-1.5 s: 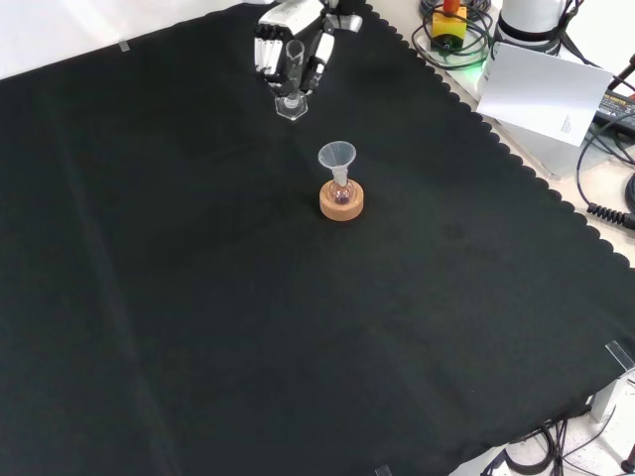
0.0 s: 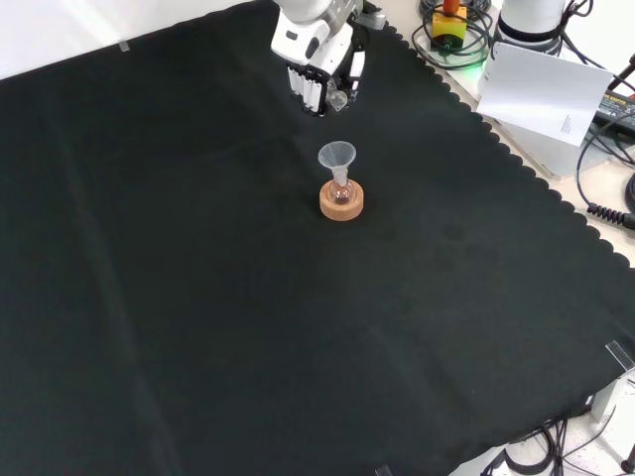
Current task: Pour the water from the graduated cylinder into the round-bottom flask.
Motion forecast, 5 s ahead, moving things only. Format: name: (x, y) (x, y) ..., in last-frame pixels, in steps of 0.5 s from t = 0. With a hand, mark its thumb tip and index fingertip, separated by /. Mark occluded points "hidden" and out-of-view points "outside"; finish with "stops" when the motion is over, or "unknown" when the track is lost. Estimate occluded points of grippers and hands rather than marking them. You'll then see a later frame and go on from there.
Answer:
clear graduated cylinder: (332, 91) (331, 92) (329, 93) (329, 93) (331, 98) (330, 100) (329, 102) (326, 101) (328, 104) (331, 109) (333, 111)
white five-fingered robot hand: (350, 98)/(320, 112) (348, 99)/(320, 114) (346, 99)/(320, 116) (346, 99)/(321, 116) (347, 103)/(323, 121) (346, 105)/(322, 123) (344, 105)/(320, 125) (341, 103)/(317, 124) (342, 105)/(318, 126) (345, 108)/(320, 129) (346, 108)/(321, 130)

